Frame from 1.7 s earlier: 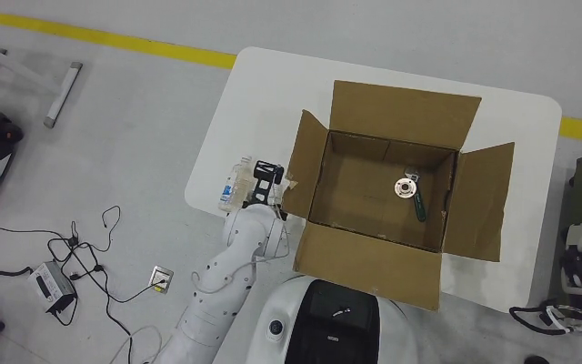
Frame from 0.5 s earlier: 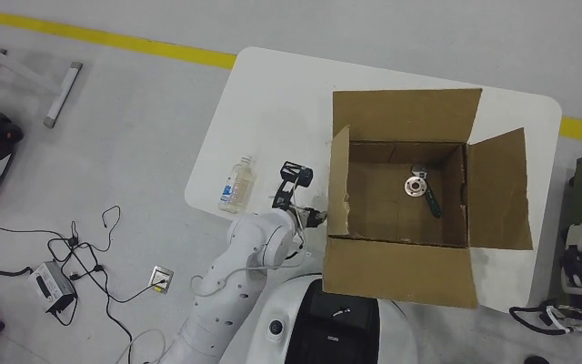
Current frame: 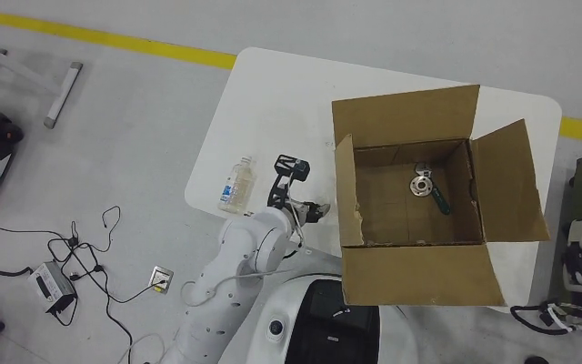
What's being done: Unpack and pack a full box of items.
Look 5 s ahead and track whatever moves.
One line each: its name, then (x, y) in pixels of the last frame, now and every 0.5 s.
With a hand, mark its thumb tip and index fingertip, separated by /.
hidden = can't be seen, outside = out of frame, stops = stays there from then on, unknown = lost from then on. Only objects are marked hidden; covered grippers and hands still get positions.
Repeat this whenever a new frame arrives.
left robot hand: (329, 205)/(316, 218) (306, 174)/(292, 193) (302, 168)/(287, 187) stops
right robot hand: outside (527, 207)/(537, 203) (503, 210)/(512, 206) (455, 187)/(463, 181) (441, 178)/(449, 172) (424, 181)/(435, 166) (414, 184)/(427, 167) (414, 186)/(427, 170) (413, 189)/(425, 173) stops

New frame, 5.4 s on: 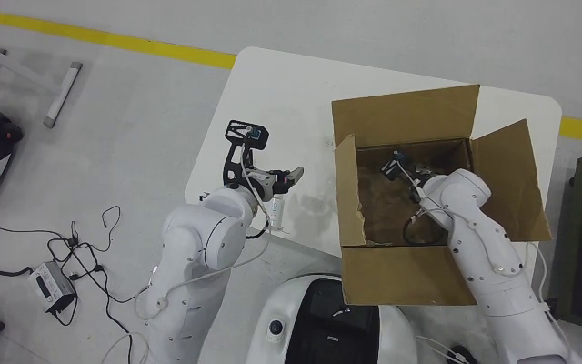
round metal flange: hidden hidden (432, 164) (453, 149) (497, 122) (580, 144) (557, 237) (525, 256) (499, 272) hidden hidden
right robot hand: (413, 191)/(424, 177) (416, 178)/(429, 167) (424, 166)/(437, 157) (445, 151)/(457, 141) (491, 126)/(505, 112) outside (552, 241)/(560, 228) (521, 261)/(529, 248) (496, 278)/(504, 265) (483, 278)/(492, 265) (486, 279)/(496, 265)

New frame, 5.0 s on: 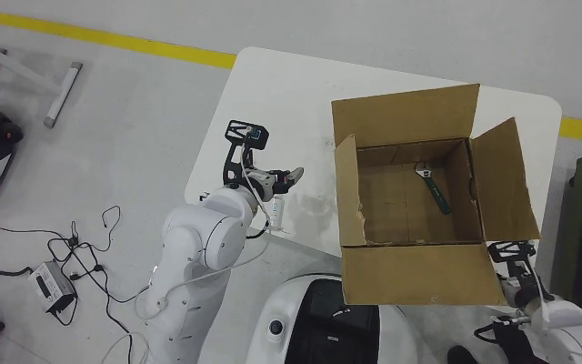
open cardboard box: (423, 194) (421, 194) (421, 194) (421, 194) (421, 194) (421, 194) (421, 194) (421, 193) (418, 193) (412, 191) (411, 186)
right robot hand: (486, 279)/(496, 265) outside (495, 159)/(503, 150) (460, 190)/(469, 176) (439, 209)/(447, 191) (428, 195)/(439, 179) (426, 191)/(438, 176) (425, 188)/(437, 175) (423, 188)/(434, 177) (416, 184)/(426, 174) (404, 178)/(415, 168)

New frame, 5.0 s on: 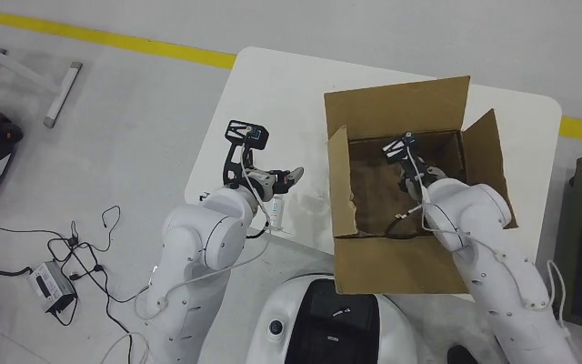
green-handled adjustable wrench: hidden (419, 169) (461, 149) (402, 172) (366, 186) (366, 186) (366, 186) (366, 186) (366, 186) (366, 186) hidden
right robot hand: (404, 178)/(415, 168) (417, 177)/(426, 168) (457, 158)/(468, 150) (446, 170)/(456, 163) (426, 175)/(435, 168) (396, 175)/(404, 168) (377, 180)/(383, 170) (369, 181)/(375, 169) (363, 183)/(373, 169) (361, 185)/(372, 172) (356, 190)/(367, 179)

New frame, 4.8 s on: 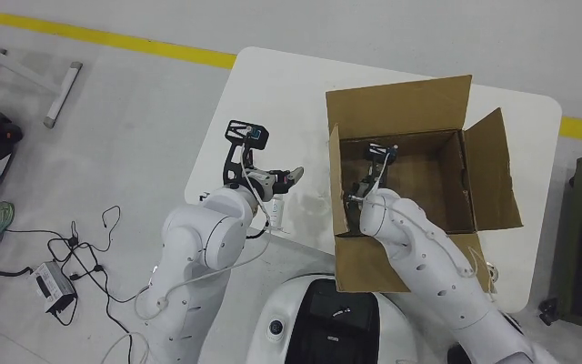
open cardboard box: (414, 185) (414, 185) (408, 184) (402, 182) (397, 181) (399, 181) (399, 181) (396, 178) stops
right robot hand: (357, 189)/(368, 178) (353, 191)/(365, 181) (352, 189)/(364, 179) (352, 187)/(364, 176) (352, 185)/(364, 173) (355, 181)/(365, 168) (354, 183)/(365, 171) (352, 181)/(364, 169) (353, 180)/(363, 169) (358, 176)/(368, 164) (369, 173)/(379, 162)

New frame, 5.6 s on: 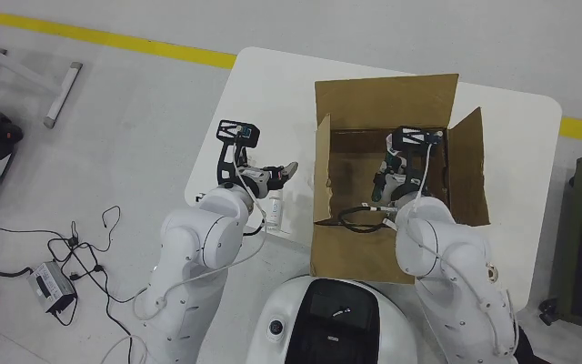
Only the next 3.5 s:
green-handled adjustable wrench: (385, 168) (424, 159) (469, 153) (441, 164) (412, 176) (384, 187) stops
right robot hand: (382, 170)/(392, 160) (421, 161)/(433, 153) (465, 154)/(481, 150) (475, 159)/(491, 153) (485, 165)/(501, 156) (496, 170)/(511, 158) (450, 159)/(463, 149) (416, 172)/(425, 164)

